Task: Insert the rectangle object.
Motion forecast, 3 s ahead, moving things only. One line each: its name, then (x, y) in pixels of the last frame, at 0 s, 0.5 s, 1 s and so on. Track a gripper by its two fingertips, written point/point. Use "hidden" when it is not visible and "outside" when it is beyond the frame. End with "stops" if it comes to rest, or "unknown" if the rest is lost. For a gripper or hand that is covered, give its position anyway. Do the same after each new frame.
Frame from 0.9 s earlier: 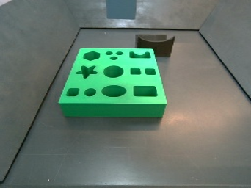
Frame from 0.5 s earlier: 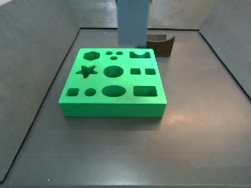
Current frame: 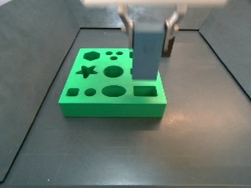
blue rectangular block: (147, 51) (145, 71) (146, 71) (147, 72) (148, 72) (143, 77) (139, 83)
green shape-sorting board: (114, 80) (114, 80) (113, 80) (112, 80) (111, 80) (109, 80) (106, 79)
robot gripper: (131, 49)/(164, 50) (130, 69)/(161, 70) (131, 69)/(162, 70) (132, 70)/(163, 70) (133, 70)/(164, 71) (129, 75)/(159, 76) (125, 81)/(154, 81)

